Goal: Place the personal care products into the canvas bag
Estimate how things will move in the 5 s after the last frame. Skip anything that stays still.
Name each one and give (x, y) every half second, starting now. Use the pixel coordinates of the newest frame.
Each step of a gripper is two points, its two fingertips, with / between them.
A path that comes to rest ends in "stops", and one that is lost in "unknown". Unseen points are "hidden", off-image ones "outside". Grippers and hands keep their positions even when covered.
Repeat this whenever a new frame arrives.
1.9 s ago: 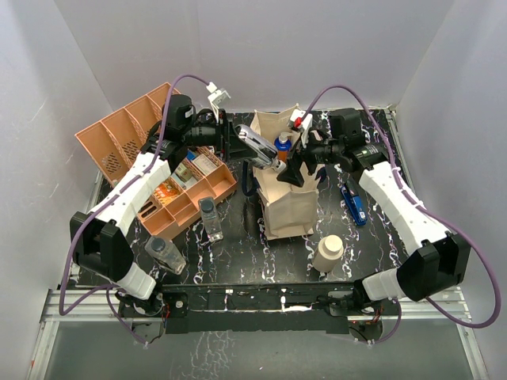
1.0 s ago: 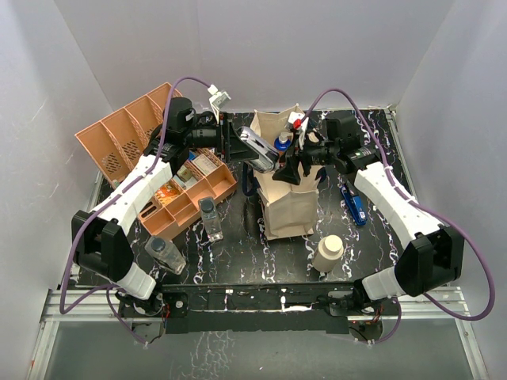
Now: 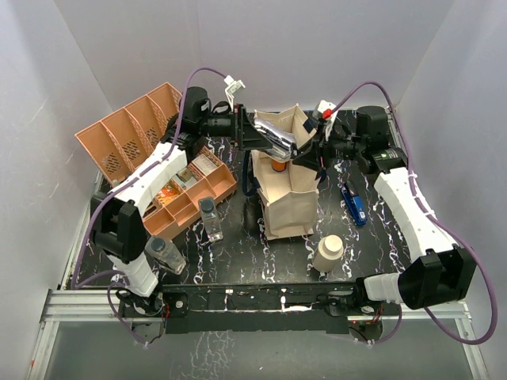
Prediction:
shiny silver bottle: (274, 139) (301, 160) (319, 173) hidden hidden hidden hidden hidden hidden hidden hidden
orange bottle with blue top: (280, 154) (282, 155) (284, 156) (286, 157) (288, 159) (288, 159) (289, 165) hidden (280, 183) (275, 190) (275, 190)
beige canvas bag: (286, 178) (293, 179) (297, 180) (295, 182) (293, 183) (296, 184) (294, 190) (291, 195) (288, 197) (284, 200) (281, 202)
robot's left gripper: (267, 139)/(271, 143) (269, 145)/(276, 147) (261, 138)/(270, 142) (263, 141)/(274, 151) (288, 160)/(293, 185) (296, 207)/(297, 221) (299, 241)/(298, 244) (296, 238)/(295, 245) (284, 238)/(281, 256) (270, 238)/(266, 254) (262, 240)/(256, 257)
robot's right gripper: (293, 158)/(297, 151) (306, 156)/(312, 150) (314, 150)/(319, 146) (315, 139)/(317, 138) (312, 173)/(315, 169) (317, 184)/(320, 181) (321, 201)/(325, 196) (312, 201)/(318, 193) (309, 216)/(319, 198) (293, 222)/(298, 198) (283, 225)/(286, 202)

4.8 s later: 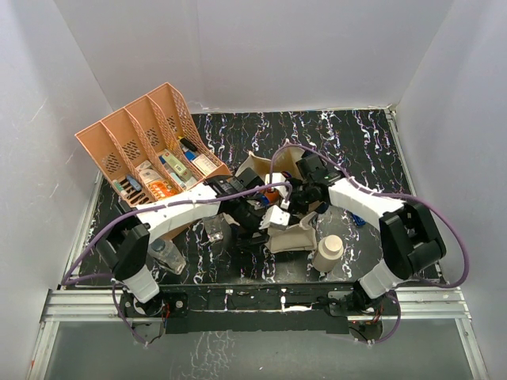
shiny silver bottle: hidden (272, 207) (278, 201) (274, 191) (278, 174) (282, 155) (283, 152) (282, 152) (282, 152) (282, 154) (281, 162)
orange bottle with blue top: (272, 195) (280, 182) (287, 183) hidden (285, 201) stops
robot's left gripper: (263, 237)/(258, 254) (260, 242)/(254, 259) (253, 224)/(248, 244) (246, 192)/(247, 213) (242, 155)/(251, 169) (254, 131)/(265, 138) (265, 136)/(272, 137) (269, 142)/(272, 142) (269, 142)/(274, 142) (270, 142)/(273, 143) (270, 148)/(274, 150)
robot's right gripper: (284, 223)/(287, 200) (283, 224)/(286, 202) (282, 223)/(286, 204) (279, 207)/(286, 189) (279, 193)/(289, 176) (283, 168)/(294, 150) (281, 171)/(289, 153) (281, 171)/(290, 153) (281, 171)/(289, 153) (281, 174)/(289, 156) (281, 181)/(287, 163)

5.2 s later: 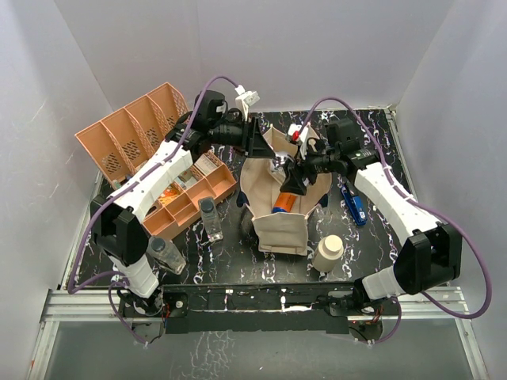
shiny silver bottle: (280, 165) (270, 177) (285, 192) (289, 197) (292, 200) hidden hidden hidden hidden hidden hidden
robot's left gripper: (271, 153)/(275, 155) (271, 161)/(276, 163) (289, 175)/(294, 181) (300, 181)/(303, 188) (297, 185)/(300, 193) (282, 193)/(284, 200) (282, 203)/(284, 210) (291, 208)/(292, 215) (290, 212)/(291, 219) (292, 214)/(292, 222) (290, 216)/(288, 232)
robot's right gripper: (281, 187)/(288, 169) (287, 190)/(298, 167) (306, 163)/(325, 141) (312, 160)/(333, 139) (313, 161)/(333, 140) (299, 163)/(314, 139) (295, 172)/(308, 149) (292, 180)/(304, 157) (293, 183)/(305, 161) (301, 170)/(316, 147) (302, 170)/(317, 147)

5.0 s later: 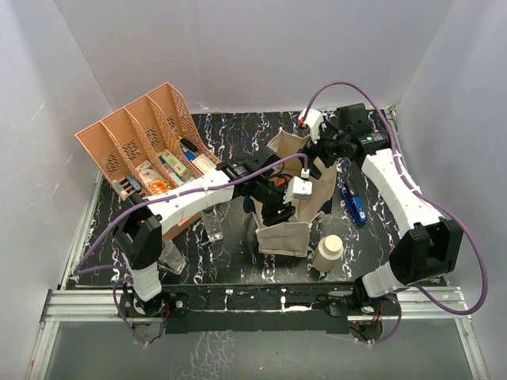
beige canvas bag: (290, 193) (290, 193) (291, 193) (292, 192) (292, 194) (292, 197) (292, 197) (289, 199) (285, 201) (284, 205) (285, 206)
robot's left gripper: (290, 216)/(288, 231) (289, 208)/(288, 229) (290, 192)/(289, 218) (279, 220)/(278, 239) (284, 228)/(284, 229) (284, 232)/(284, 233) (282, 216)/(277, 244) (279, 193)/(274, 228) (281, 229)/(281, 231) (267, 261)/(266, 263) (267, 250)/(260, 268)
robot's right gripper: (302, 170)/(317, 147) (301, 172)/(315, 149) (297, 180)/(309, 157) (295, 183)/(307, 160) (293, 191)/(303, 169) (290, 208)/(297, 186) (291, 193)/(301, 171) (295, 163)/(309, 137) (290, 170)/(303, 148) (290, 203)/(303, 181) (299, 199)/(298, 170)

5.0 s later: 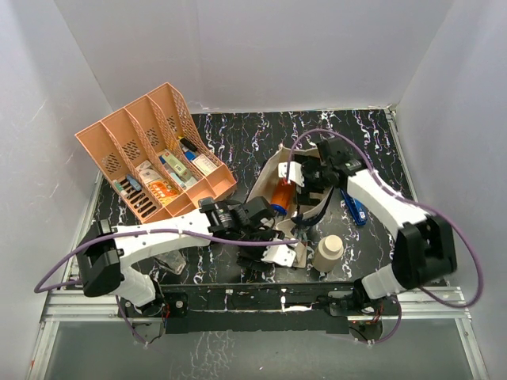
shiny silver bottle: (299, 224) (302, 226) (303, 226) (302, 224) (295, 210) stops
orange bottle with blue top: (281, 199) (280, 200) (277, 202) (276, 198) (276, 178) (276, 163) (286, 161) (294, 159) (295, 161) (294, 163) (289, 165)
robot's left gripper: (267, 250)/(260, 268) (267, 252)/(266, 254) (266, 252)/(265, 253) (264, 250)/(264, 251) (268, 241)/(267, 242) (270, 231)/(271, 237) (283, 179)/(293, 208) (255, 131)/(278, 152) (269, 133)/(289, 140) (280, 136)/(288, 139) (283, 139)/(287, 140)
robot's right gripper: (300, 200)/(299, 171) (293, 195)/(281, 170) (285, 202)/(267, 182) (281, 204)/(269, 192) (278, 190)/(273, 175) (274, 171)/(276, 155) (282, 161)/(288, 147) (287, 164)/(295, 152) (286, 167)/(294, 154) stops

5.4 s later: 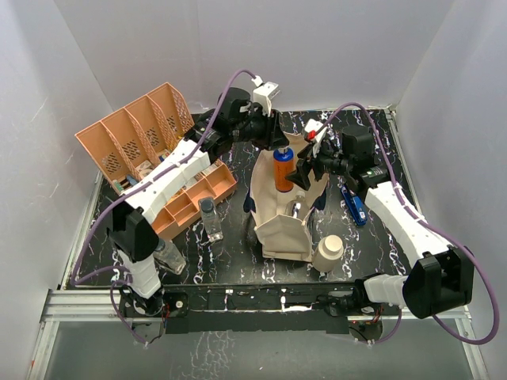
orange bottle with blue top: (284, 168) (289, 166) (291, 169) (292, 174) stops
robot's left gripper: (284, 139)/(288, 141) (290, 142)/(293, 144) (295, 148)/(298, 151) (297, 155)/(300, 158) (294, 143)/(310, 161) (273, 150)/(284, 178) (283, 226)/(280, 247) (282, 246)/(282, 248) (284, 251)/(283, 252) (286, 248)/(286, 249) (289, 242)/(289, 243)
robot's right gripper: (285, 175)/(298, 154) (290, 177)/(305, 156) (299, 173)/(318, 153) (301, 175)/(320, 155) (303, 172)/(322, 151) (309, 159)/(332, 140) (302, 178)/(314, 156) (309, 208)/(314, 188) (306, 214)/(308, 193) (293, 208)/(293, 188) (290, 218)/(307, 200)

